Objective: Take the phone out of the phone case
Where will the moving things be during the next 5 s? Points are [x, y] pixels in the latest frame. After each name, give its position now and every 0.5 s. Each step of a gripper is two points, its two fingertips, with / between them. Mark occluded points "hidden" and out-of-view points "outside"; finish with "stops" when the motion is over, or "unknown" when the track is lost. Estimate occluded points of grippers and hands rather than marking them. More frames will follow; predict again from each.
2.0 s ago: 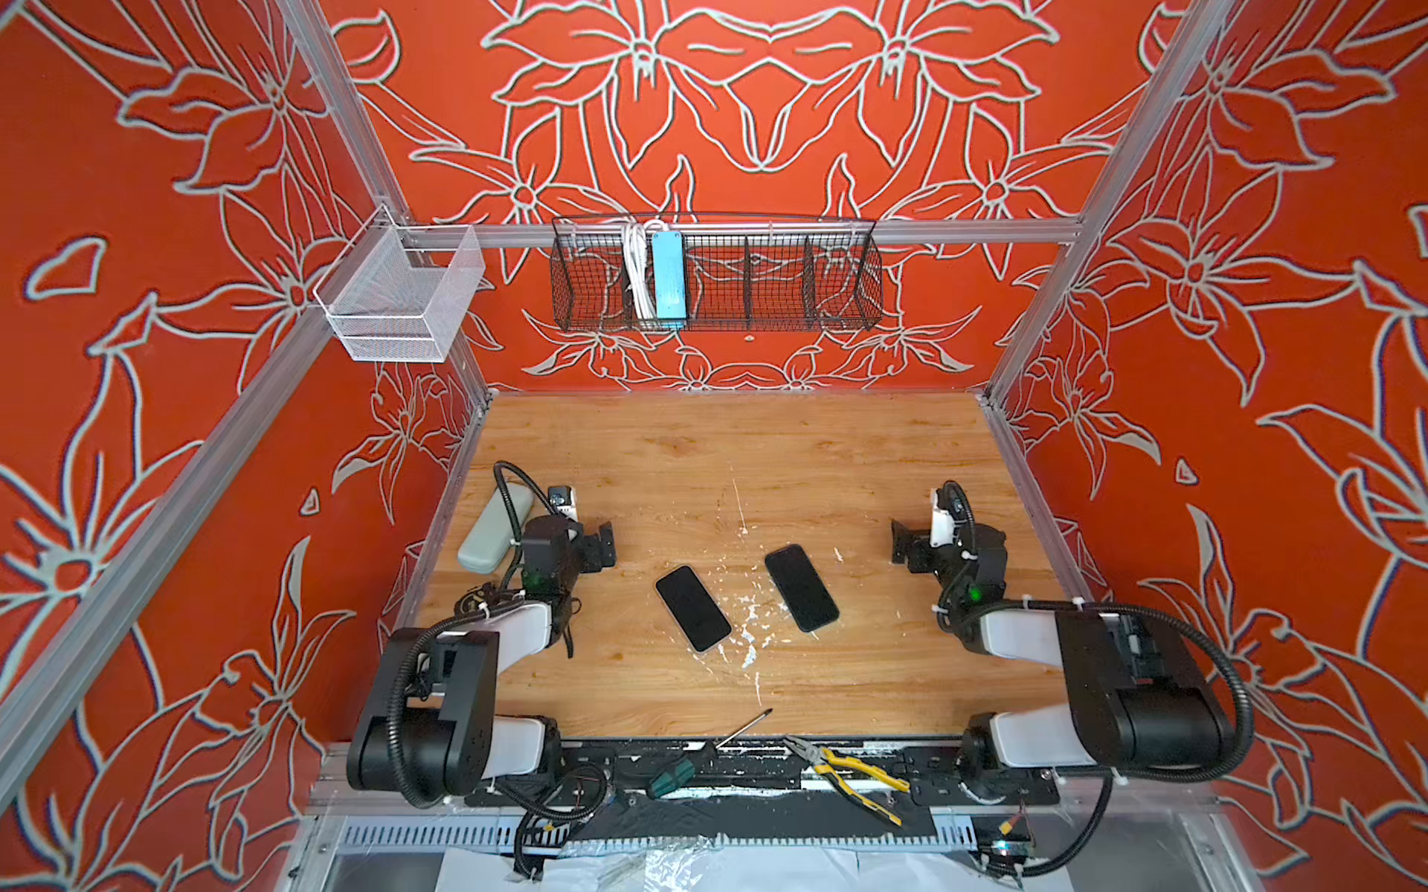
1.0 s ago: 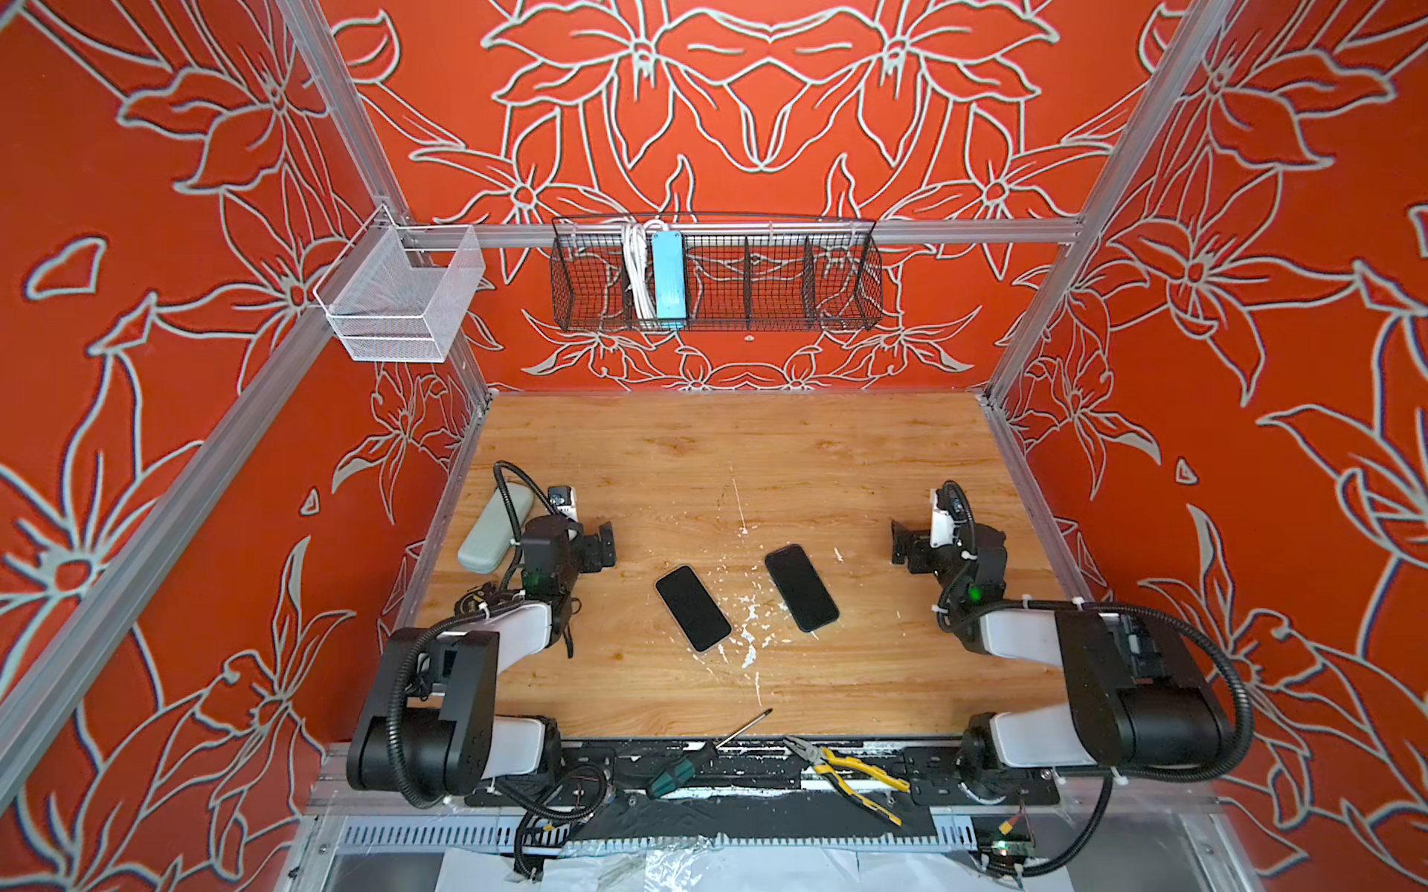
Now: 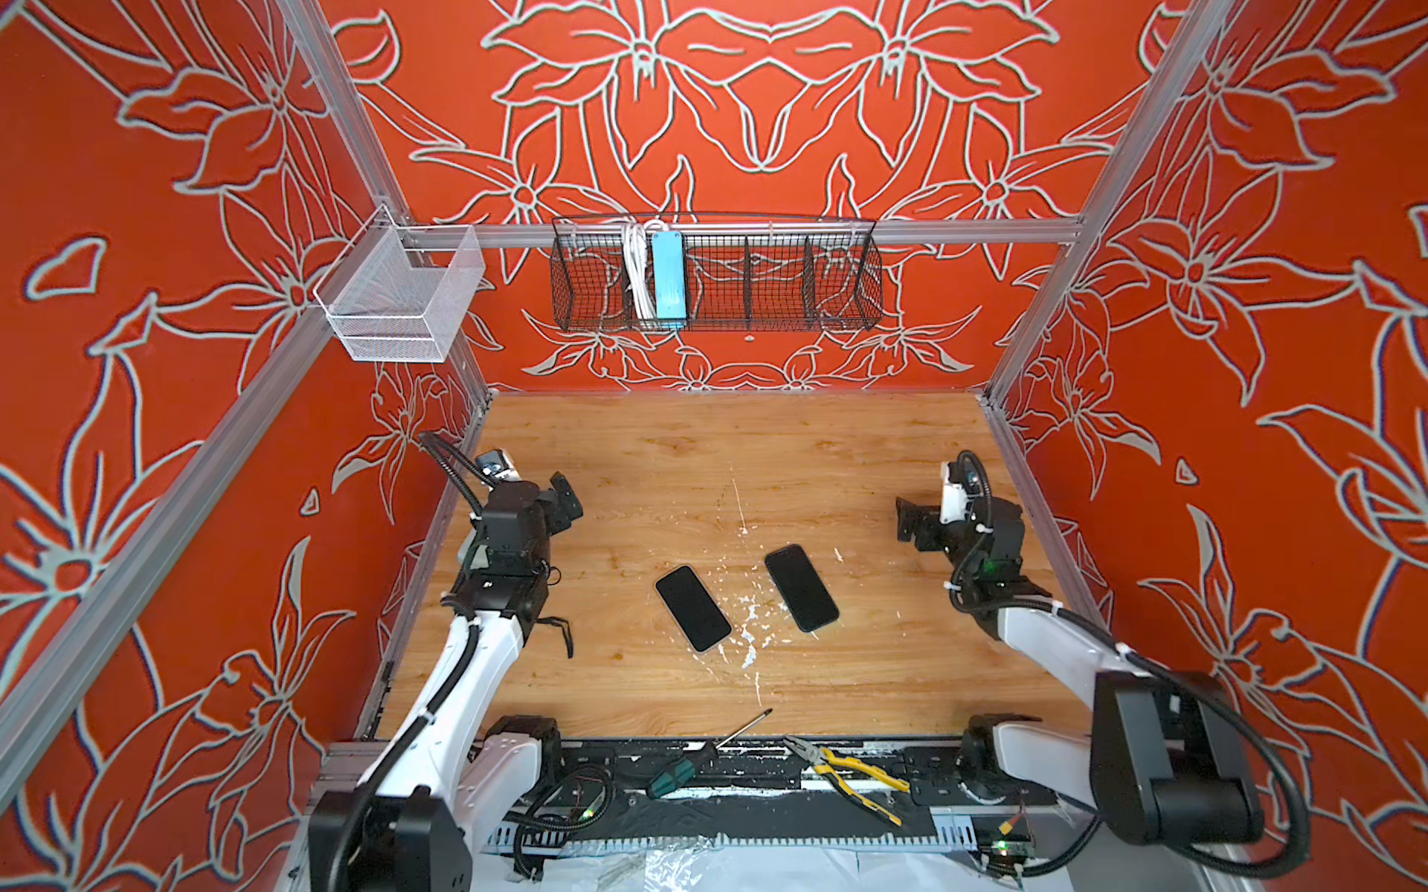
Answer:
robot's left gripper: [502, 500]/[558, 477] [497, 481]/[553, 453] [558, 443]/[612, 421] [619, 481]/[668, 462] [631, 488]/[678, 469] stops
robot's right gripper: [900, 499]/[952, 496] [907, 488]/[959, 486] [859, 511]/[906, 505] [818, 561]/[870, 550] [786, 576]/[838, 558] [783, 598]/[832, 577] [776, 605]/[823, 587] stops

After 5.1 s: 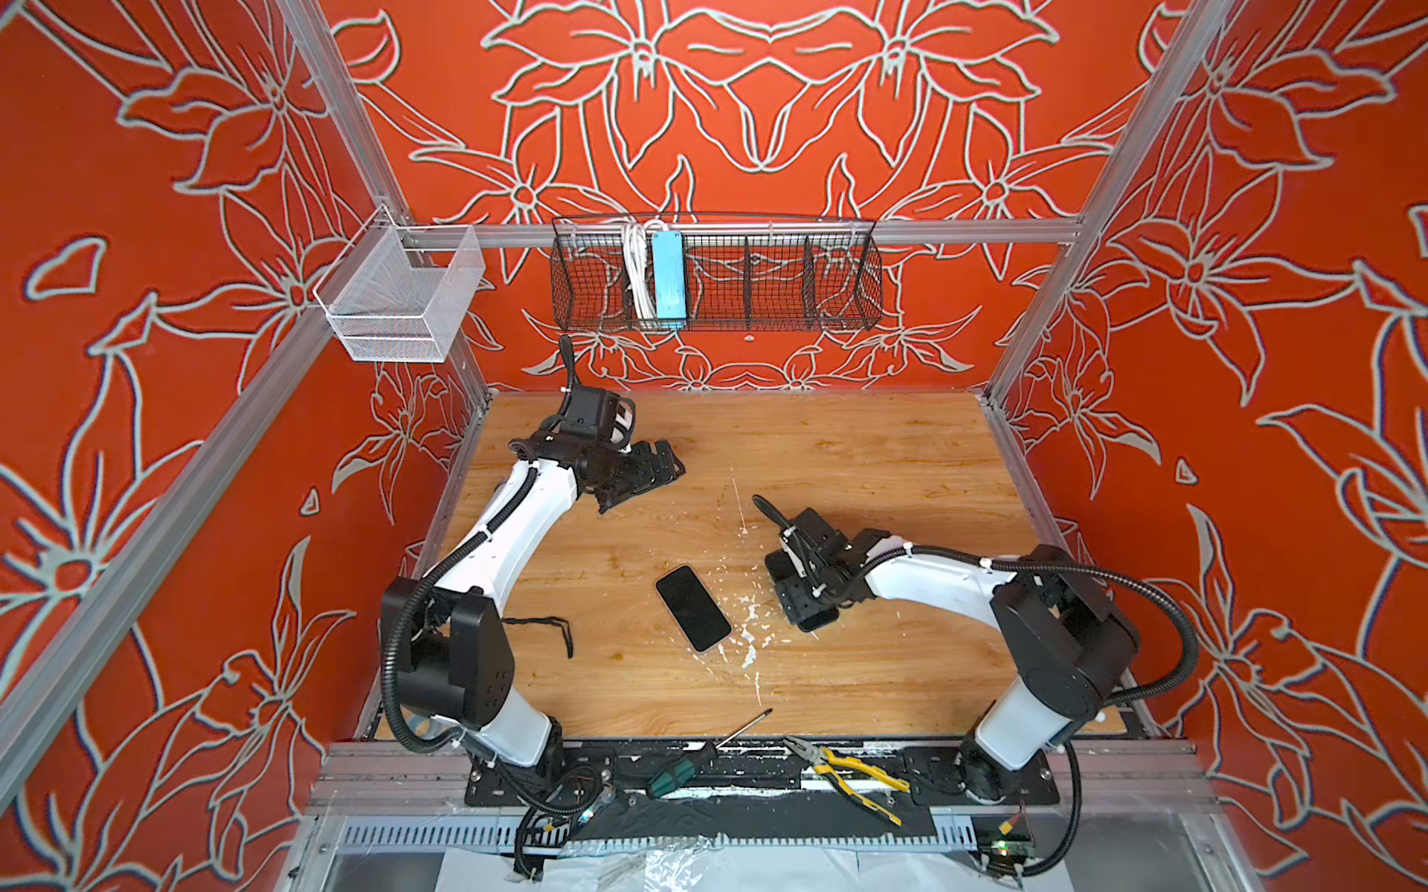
black phone in case: [801, 586] [801, 586] [801, 592] [799, 593] [793, 577] [790, 573] [790, 571] [791, 571] [792, 571] [792, 570] [789, 559]
robot's left gripper: [638, 490]/[683, 470] [638, 491]/[683, 471] [644, 493]/[687, 471] [698, 538]/[740, 517] [734, 558]/[769, 539] [758, 555]/[779, 541] [764, 550]/[777, 541] [767, 549]/[774, 545] [772, 545]/[775, 543] [774, 546]/[777, 544] [772, 533]/[775, 531]
robot's right gripper: [781, 603]/[819, 588] [784, 602]/[818, 589] [784, 604]/[818, 591] [784, 607]/[817, 594] [776, 590]/[809, 578] [770, 586]/[803, 575] [769, 584]/[802, 573] [770, 586]/[803, 575] [770, 583]/[803, 574] [772, 584]/[808, 574] [773, 565]/[809, 556]

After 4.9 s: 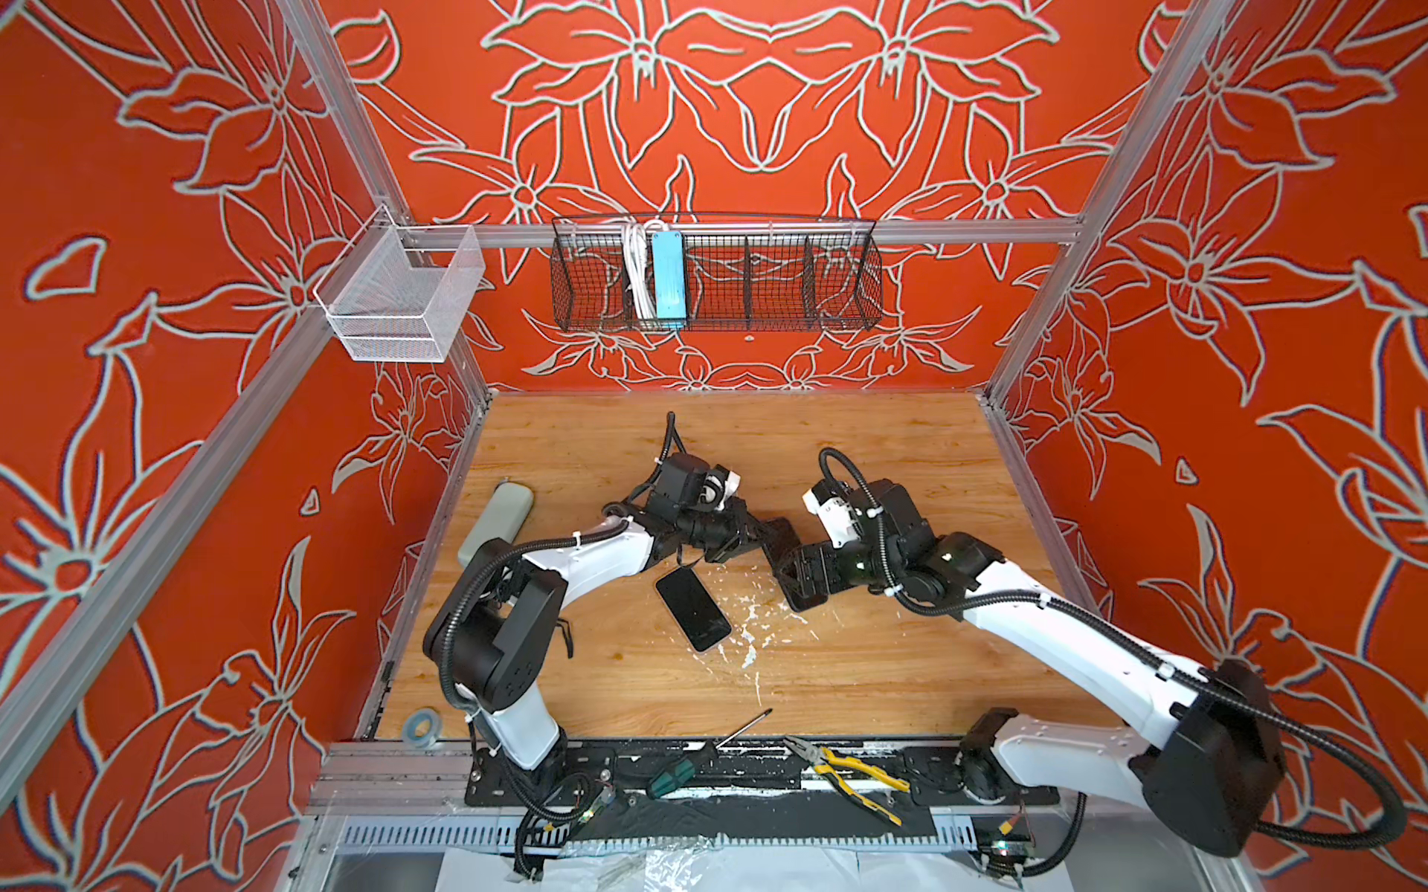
black phone in case: [790, 564] [788, 537] [770, 506] [759, 480] [756, 474] [756, 473] [756, 473] [760, 469] [764, 472] [771, 475] [774, 478]
robot's left gripper: [773, 540]/[775, 538] [768, 513]/[770, 511] [745, 486]/[748, 484] [726, 470]/[728, 468] [726, 464]/[728, 461] [727, 464]/[728, 462] [726, 467]/[727, 464] [726, 465]/[727, 462] [730, 467]/[730, 464] [734, 470]/[735, 467] [740, 475]/[740, 472]
robot's right gripper: [773, 568]/[809, 559] [780, 554]/[811, 548] [790, 538]/[815, 539] [794, 540]/[812, 550] [786, 520]/[796, 528] [771, 504]/[776, 509] [763, 507]/[765, 510] [767, 505]/[768, 506] [769, 505]/[770, 506] [774, 513]/[776, 512] [779, 521]/[781, 519]

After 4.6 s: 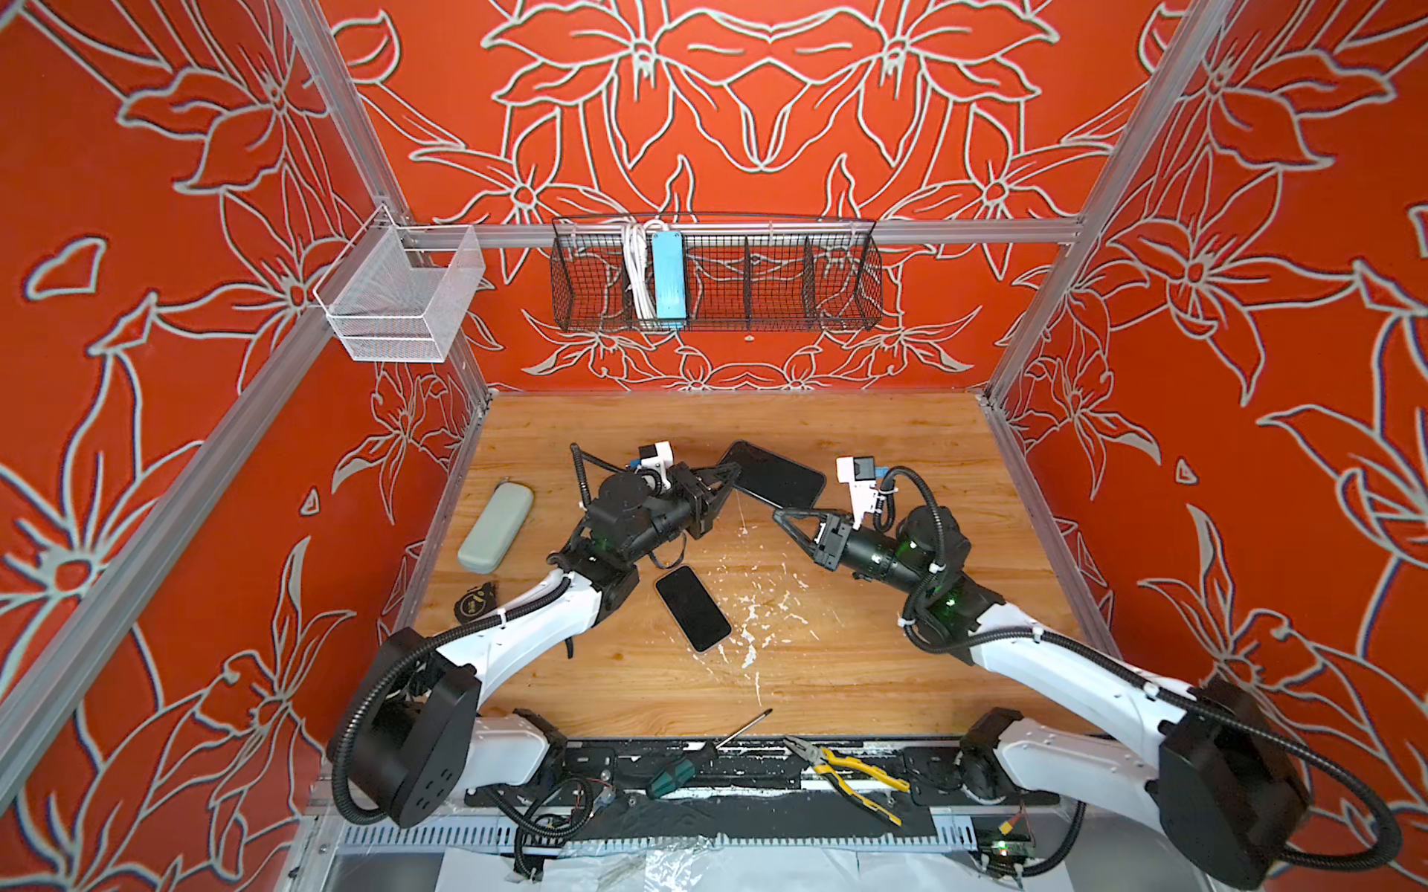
robot's left gripper: [736, 471]/[736, 468] [741, 475]/[741, 472] [730, 469]/[730, 465] [730, 469]/[730, 466] [733, 469]/[733, 465] [734, 469]/[734, 466] [734, 470]/[734, 466] [735, 468]/[734, 465] [737, 469]/[736, 465] [750, 456]/[749, 453] [749, 444]/[749, 441]
robot's right gripper: [776, 514]/[777, 513] [779, 521]/[781, 519] [782, 533]/[786, 529] [783, 541]/[791, 533] [787, 524]/[792, 520] [784, 511]/[788, 510] [784, 507]/[787, 506] [785, 505]/[787, 503] [786, 505]/[788, 503] [783, 513]/[786, 511] [796, 533]/[803, 527]

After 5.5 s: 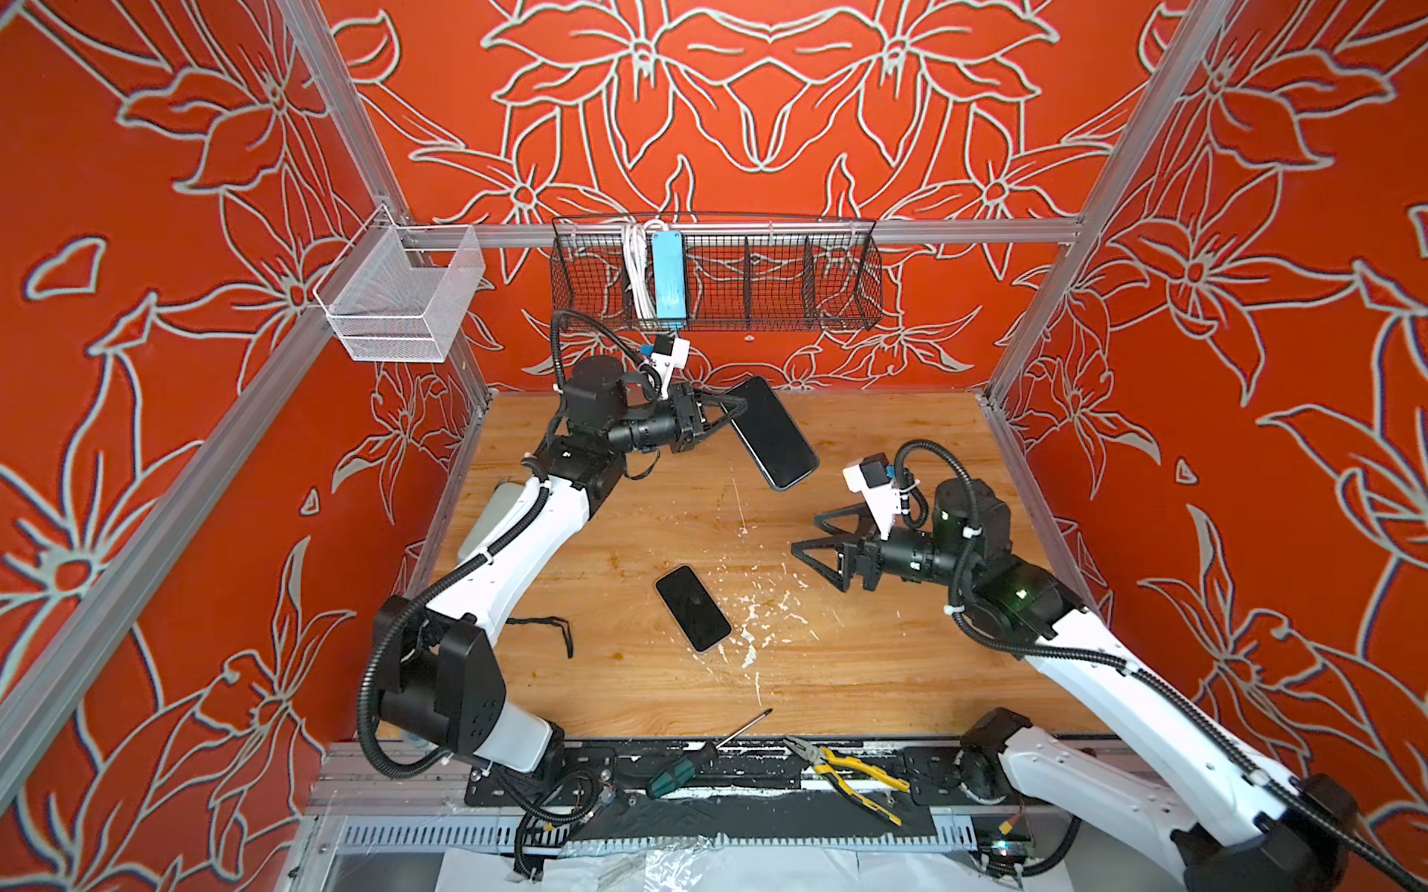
black phone in case: [770, 433] [762, 469] [755, 496] [753, 505] [754, 506] [754, 516] [754, 525] stops
robot's left gripper: [744, 409]/[745, 407] [742, 448]/[744, 448] [742, 470]/[743, 472] [742, 475]/[743, 477] [745, 475]/[745, 476] [750, 480]/[750, 481] stops
robot's right gripper: [793, 549]/[812, 522] [796, 559]/[809, 528] [803, 583]/[815, 553] [802, 583]/[813, 553] [791, 583]/[799, 554] [780, 586]/[785, 556] [768, 582]/[772, 552] [766, 579]/[769, 560] [761, 576]/[762, 566] stops

